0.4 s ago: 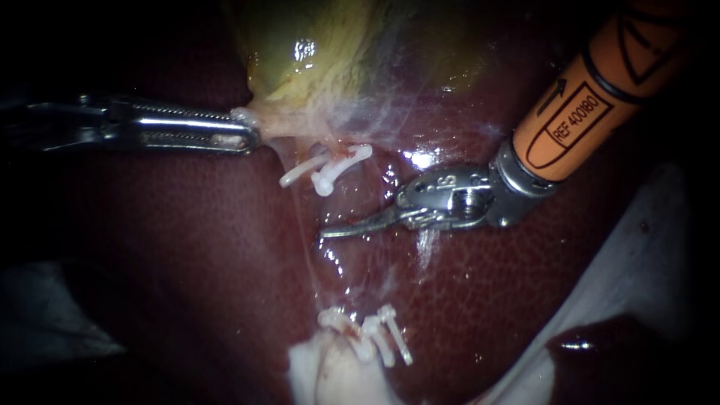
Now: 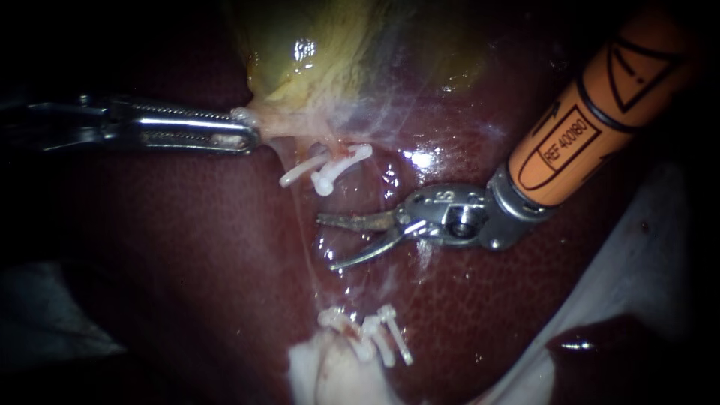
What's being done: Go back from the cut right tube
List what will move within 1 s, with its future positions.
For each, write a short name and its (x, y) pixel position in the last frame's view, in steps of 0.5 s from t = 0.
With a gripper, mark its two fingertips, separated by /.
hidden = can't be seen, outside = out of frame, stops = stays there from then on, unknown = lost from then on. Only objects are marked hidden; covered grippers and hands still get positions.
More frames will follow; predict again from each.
right gripper: (317, 218)/(332, 268) (331, 216)/(344, 266) (407, 230)/(413, 291)

